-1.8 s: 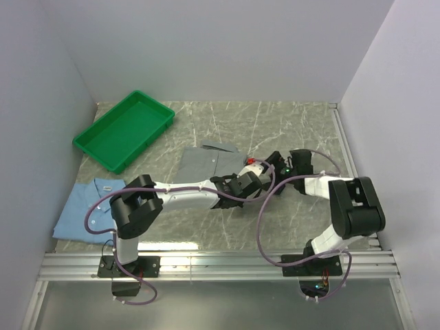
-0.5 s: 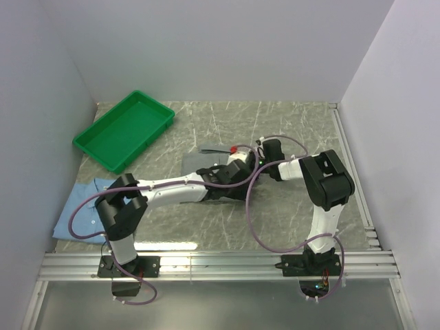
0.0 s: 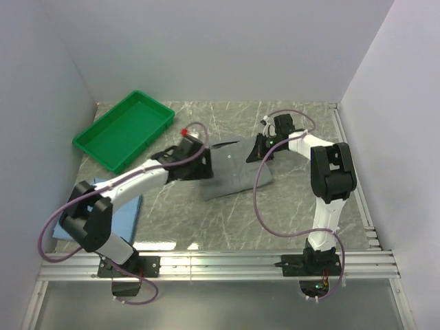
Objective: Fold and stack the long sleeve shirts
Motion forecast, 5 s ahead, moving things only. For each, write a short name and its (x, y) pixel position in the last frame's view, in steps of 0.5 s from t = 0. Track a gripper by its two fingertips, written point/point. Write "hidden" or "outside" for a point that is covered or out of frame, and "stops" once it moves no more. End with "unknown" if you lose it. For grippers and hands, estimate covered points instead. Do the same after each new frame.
gray folded shirt: (233, 168) (258, 156) (277, 157) (295, 158) (290, 159) (281, 161) (278, 162) stops
robot's left gripper: (195, 177)/(213, 175) (149, 161)/(171, 155) (146, 161)/(168, 155) (145, 161)/(167, 154) (143, 160)/(165, 153) (141, 159)/(163, 151) (142, 159)/(164, 151) (150, 159)/(170, 152) (195, 141)/(214, 137) (250, 146)/(265, 146) (239, 156)/(252, 153)
robot's right gripper: (248, 161)/(248, 161) (270, 143)/(270, 143) (331, 115)/(331, 115) (298, 145)/(298, 145) (268, 161)/(268, 159) (234, 173)/(238, 167) (257, 157)/(260, 156) (254, 190)/(256, 190) (263, 162)/(267, 163) (312, 160)/(315, 166) (314, 175)/(315, 180)

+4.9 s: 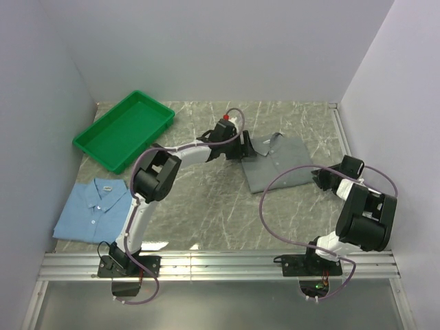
light blue folded shirt: (98, 211) (98, 211) (98, 211) (98, 211) (99, 211) (133, 201) (161, 191) (179, 184) stops
robot's left gripper: (242, 158)/(255, 155) (227, 156)/(243, 152) (162, 175)/(182, 167) (134, 198)/(152, 190) (139, 202)/(143, 200) (165, 189)/(165, 189) (208, 163)/(218, 157) (221, 156)/(237, 148) (230, 171)/(245, 165) (234, 171)/(245, 166) (239, 172)/(240, 171)
robot's right gripper: (313, 172)/(315, 177) (313, 156)/(318, 164) (265, 159)/(277, 165) (257, 165)/(268, 170) (257, 165)/(269, 169) (260, 164)/(272, 168) (265, 164)/(278, 169) (296, 145)/(310, 154) (304, 144)/(316, 153) (295, 159)/(307, 166) (289, 162)/(294, 164)

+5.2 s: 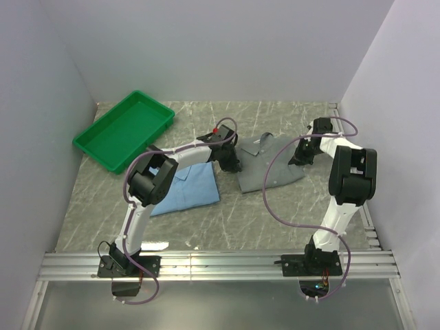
gray folded shirt: (268, 163) (262, 157) (243, 157) (215, 165) (187, 174) (178, 179) (176, 182) (178, 182) (181, 183) stops
robot's left gripper: (239, 171)/(239, 171) (231, 158)/(231, 158) (221, 143)/(221, 143) (178, 155)/(178, 155) (155, 171)/(155, 171) (147, 177)/(147, 177) (147, 182)/(147, 182) (147, 177)/(147, 177) (149, 186)/(152, 184) (142, 173)/(157, 165) (157, 205)/(163, 201)
robot's right gripper: (290, 164)/(290, 164) (285, 154)/(285, 154) (266, 147)/(266, 147) (227, 159)/(227, 159) (209, 170)/(209, 170) (198, 175)/(198, 175) (200, 177)/(200, 177) (202, 172)/(202, 172) (206, 177)/(206, 177) (198, 170)/(212, 169) (211, 193)/(217, 194)

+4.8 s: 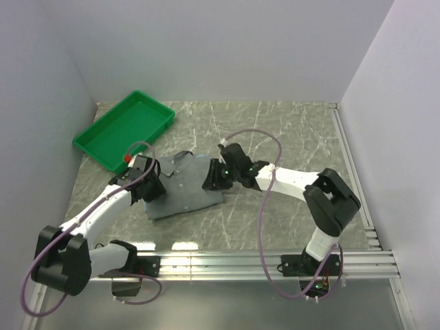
gray folded shirt: (181, 186) (181, 186) (181, 186) (181, 186) (181, 186) (181, 186) (181, 186) (181, 186) (183, 186) (201, 187) (263, 193)
light blue folded shirt: (179, 184) (179, 184) (179, 184) (179, 184) (179, 184) (179, 184) (179, 184) (179, 184) (180, 184) (198, 185) (259, 190)
robot's left gripper: (158, 196)/(164, 192) (155, 169)/(170, 161) (173, 155)/(182, 154) (188, 159)/(190, 159) (188, 169)/(189, 169) (187, 169)/(192, 167) (179, 153)/(188, 148) (142, 176)/(159, 164) (135, 191)/(147, 181) (167, 183)/(168, 182) (230, 182)/(233, 180)
robot's right gripper: (203, 186)/(210, 187) (206, 176)/(213, 177) (209, 172)/(217, 173) (211, 175)/(219, 175) (211, 173)/(219, 174) (213, 174)/(221, 174) (219, 170)/(227, 169) (217, 176)/(230, 176) (218, 172)/(231, 170) (226, 169)/(239, 166) (243, 168)/(258, 167)

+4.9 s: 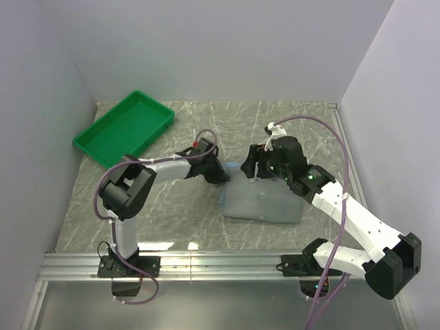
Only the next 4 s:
gray folded shirt: (263, 193) (266, 193) (269, 194) (278, 194) (311, 193) (327, 193) stops
light blue folded shirt: (258, 190) (262, 191) (265, 191) (274, 191) (306, 191) (321, 191) stops
robot's left gripper: (227, 180)/(229, 179) (198, 172)/(209, 161) (147, 157)/(162, 148) (138, 161)/(152, 152) (139, 161)/(152, 152) (137, 163)/(152, 154) (110, 146)/(132, 132) (56, 168)/(82, 148) (40, 188)/(68, 170)
robot's right gripper: (242, 167)/(257, 165) (238, 188)/(254, 188) (224, 191)/(240, 190) (246, 195)/(246, 195) (287, 193)/(287, 193) (291, 197)/(295, 196) (272, 164)/(295, 163) (326, 152)/(352, 162) (333, 162)/(358, 172)

